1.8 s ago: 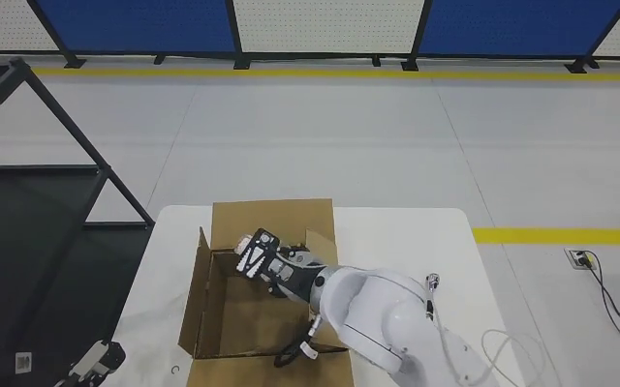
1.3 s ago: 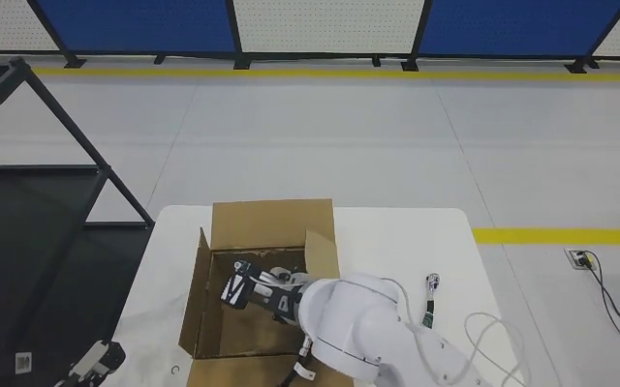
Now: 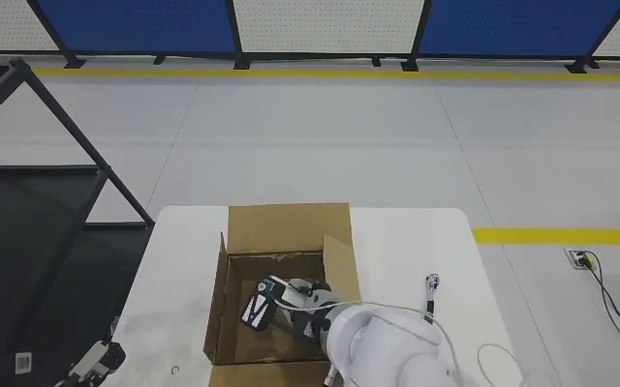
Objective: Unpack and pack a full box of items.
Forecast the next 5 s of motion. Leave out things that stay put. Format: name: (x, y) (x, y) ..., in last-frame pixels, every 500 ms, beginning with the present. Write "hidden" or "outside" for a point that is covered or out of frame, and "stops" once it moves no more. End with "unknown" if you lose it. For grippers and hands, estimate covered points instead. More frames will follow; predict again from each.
cardboard box: (279, 309) (279, 309) (279, 309) (277, 309) (275, 309) (275, 309) (275, 309) (275, 309) (276, 307) (267, 303) (260, 301)
robot's left gripper: (104, 351) (104, 351) (104, 351) (104, 351) (104, 351) (123, 353) (132, 351) (154, 356) (155, 349) (129, 342) (118, 335)
robot's right gripper: (297, 299) (258, 288) (256, 293) (226, 297) (218, 294) (224, 293) (231, 293) (230, 293) (233, 290) (265, 279) (300, 269)

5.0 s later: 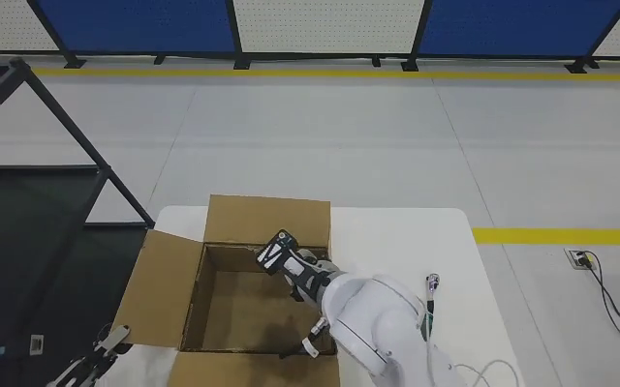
small white bottle: hidden hidden hidden (354, 268) hidden hidden hidden hidden hidden (264, 315) (261, 320)
robot's left gripper: (118, 335) (119, 333) (123, 334) (122, 339) (93, 337) (88, 338) stops
robot's right gripper: (300, 269) (333, 273) (354, 278) (350, 273) (276, 265) (273, 264) (276, 287) (271, 295) (250, 287) (270, 259) (390, 247)

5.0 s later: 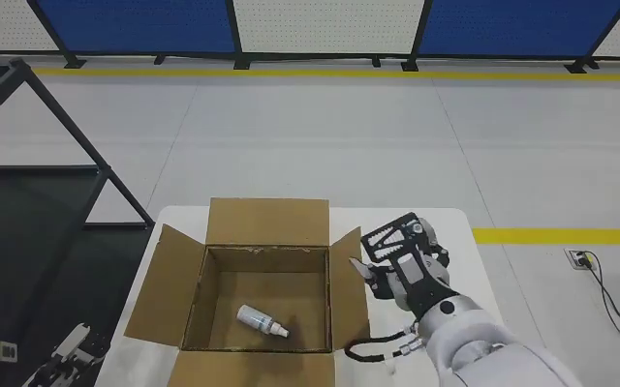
green-handled ratchet wrench: hidden (428, 311) (428, 311) (428, 311) (428, 311) (429, 311) (416, 301) (400, 289) (383, 276) hidden hidden
robot's right gripper: (390, 247) (456, 292) (449, 299) (441, 309) (437, 304) (434, 306) (438, 296) (419, 266) (379, 266) (351, 263) (260, 264)

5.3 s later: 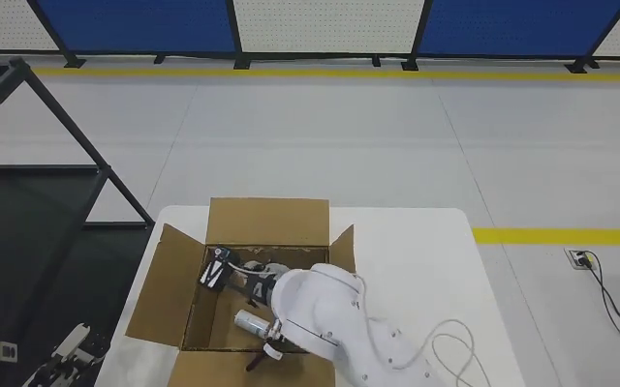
robot's left gripper: (88, 338) (88, 338) (88, 338) (88, 338) (88, 338) (88, 338) (94, 336) (89, 333) (92, 316) (131, 310) (167, 319)
robot's right gripper: (254, 277) (262, 295) (269, 296) (269, 295) (252, 288) (249, 291) (293, 252) (349, 231) (354, 244) (351, 259) (316, 269)

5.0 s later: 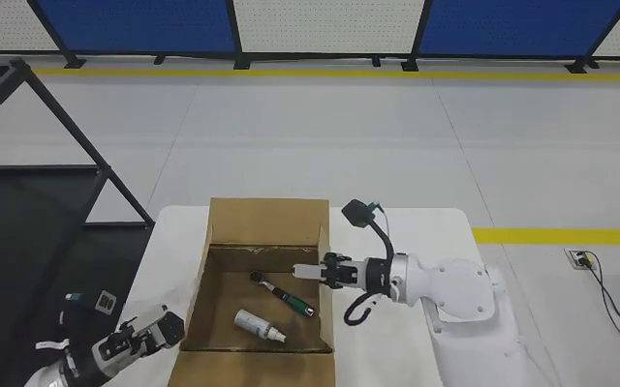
robot's left gripper: (167, 319) (200, 321) (210, 324) (211, 324) (184, 317) (71, 375) outside outside outside outside (135, 384)
robot's right gripper: (316, 269) (301, 270) (296, 283) (295, 282) (296, 267) (310, 234) (333, 211) (339, 208) (319, 214) (320, 199) (317, 206)

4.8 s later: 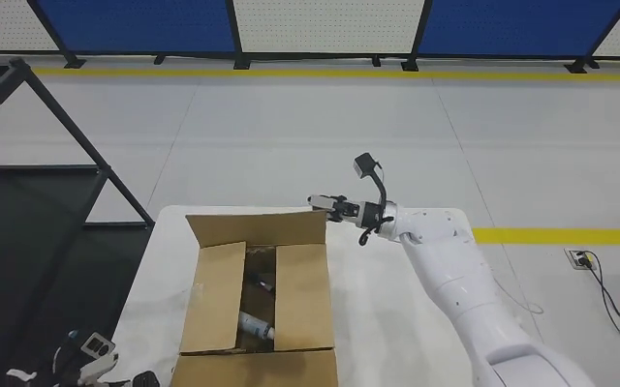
robot's left gripper: (131, 377) outside outside (158, 360) (155, 333) (162, 325) (164, 318) (173, 305) (180, 299) (175, 295) (114, 283)
robot's right gripper: (317, 204) (316, 208) (314, 214) (308, 227) (307, 232) (306, 256) (309, 259) (310, 265) (310, 277) (307, 286) (306, 289)

